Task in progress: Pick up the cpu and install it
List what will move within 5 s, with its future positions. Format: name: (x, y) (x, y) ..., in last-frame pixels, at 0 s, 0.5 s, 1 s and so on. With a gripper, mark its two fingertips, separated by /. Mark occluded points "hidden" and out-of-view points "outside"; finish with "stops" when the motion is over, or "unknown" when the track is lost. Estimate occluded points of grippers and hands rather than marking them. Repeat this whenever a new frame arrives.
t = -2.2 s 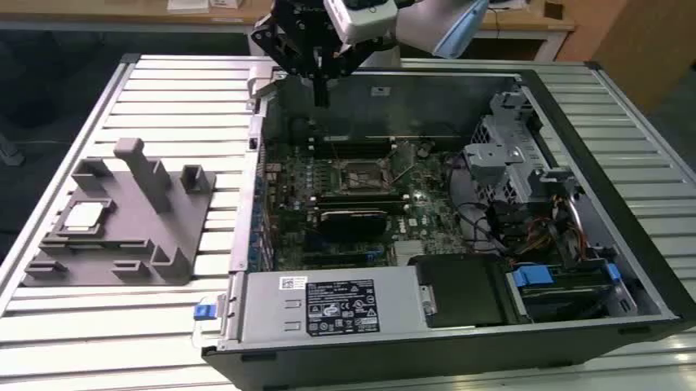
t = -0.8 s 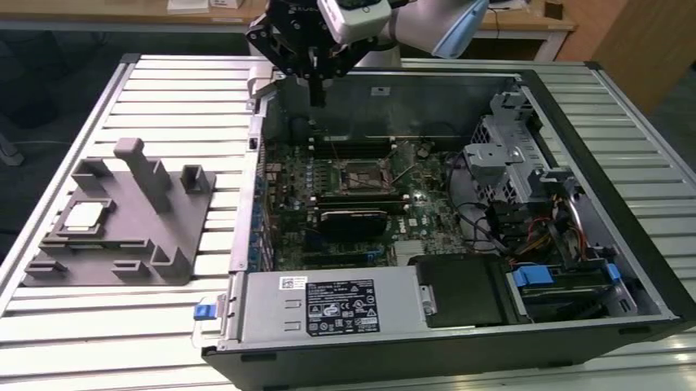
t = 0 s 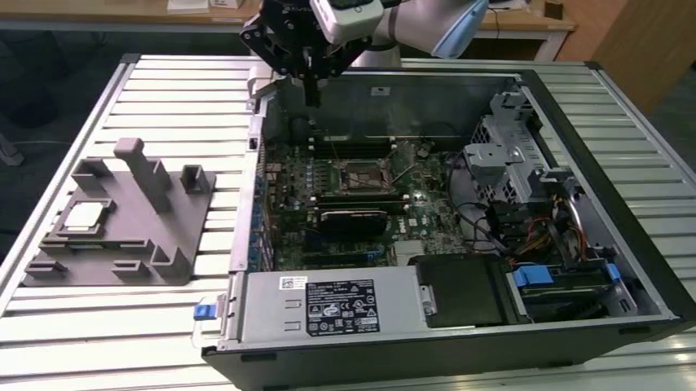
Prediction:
gripper: (312, 102)/(312, 102) (309, 102)/(308, 102) (304, 102)/(304, 102) (299, 102)/(298, 102) (292, 102)/(292, 102) (287, 102)/(286, 102) (282, 102)/(281, 102) (276, 102)/(275, 102) (269, 102)/(268, 102) (261, 102)/(261, 102) (254, 102)/(254, 102)

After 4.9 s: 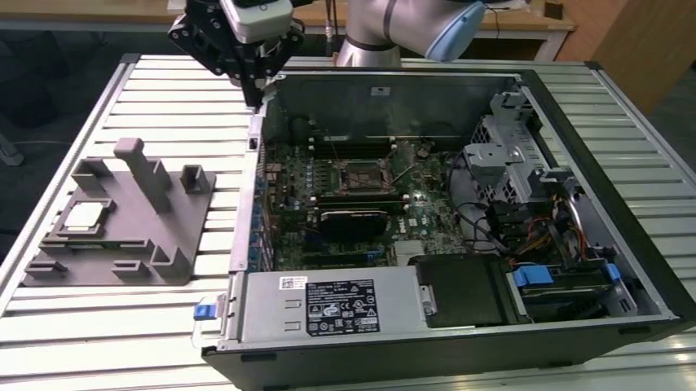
gripper: (255, 102)/(255, 102) (250, 102)/(249, 102) (246, 102)/(246, 102) (244, 102)/(243, 102) (241, 102)/(240, 102) (238, 102)/(237, 102) (235, 102)/(234, 102) (232, 102)/(231, 102) (229, 102)/(228, 102) (226, 102)/(225, 102) (222, 102)/(222, 102)

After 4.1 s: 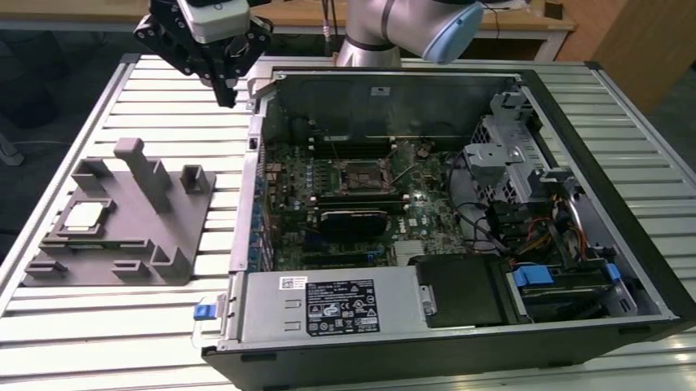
gripper: (228, 102)/(228, 102) (225, 102)/(224, 102) (222, 102)/(221, 102) (218, 102)/(218, 102) (215, 102)/(214, 102) (212, 102)/(211, 102) (209, 102)/(209, 102) (205, 102)/(204, 102) (198, 102)/(198, 102) (191, 102)/(191, 102) (184, 102)/(184, 102)

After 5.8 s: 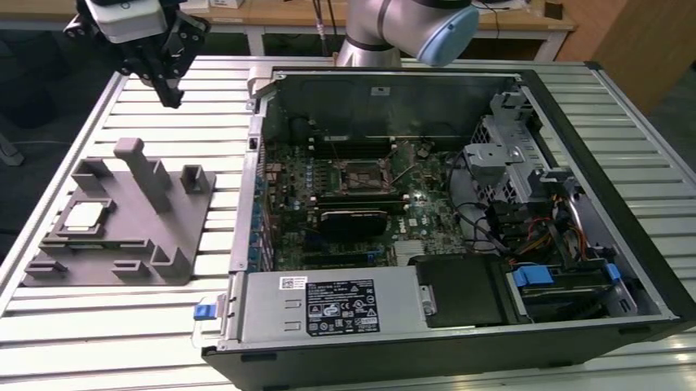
gripper: (174, 102)/(173, 102) (168, 102)/(167, 102) (161, 102)/(161, 102) (155, 102)/(154, 102) (148, 103)/(148, 103) (142, 103)/(141, 103) (135, 105)/(135, 105) (130, 106)/(129, 106) (124, 108)/(124, 108) (120, 110)/(119, 110) (115, 112)/(115, 112)

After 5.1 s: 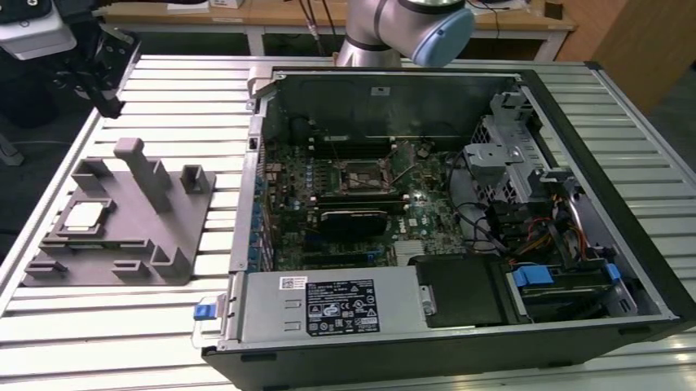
gripper: (114, 112)/(114, 112) (110, 114)/(109, 114) (106, 115)/(105, 115) (101, 118)/(100, 118) (97, 120)/(96, 120) (93, 122)/(92, 122) (89, 124)/(89, 124) (85, 127)/(85, 127) (81, 131)/(81, 131) (77, 134)/(77, 134) (73, 138)/(73, 138)

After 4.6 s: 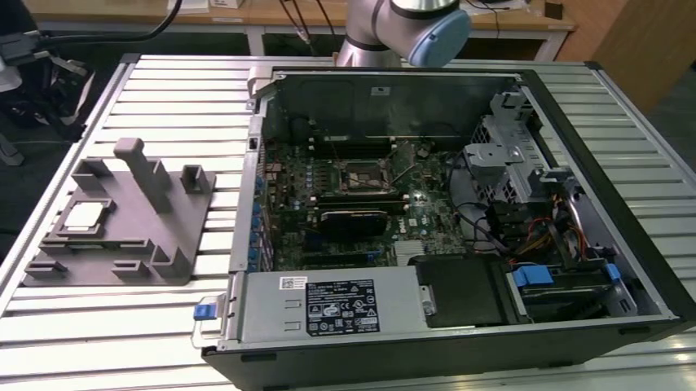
gripper: (76, 135)/(76, 135) (72, 139)/(72, 139) (69, 142)/(68, 142) (68, 147)/(67, 147) (68, 152)/(68, 152) (70, 157)/(70, 157) (73, 162)/(72, 162) stops

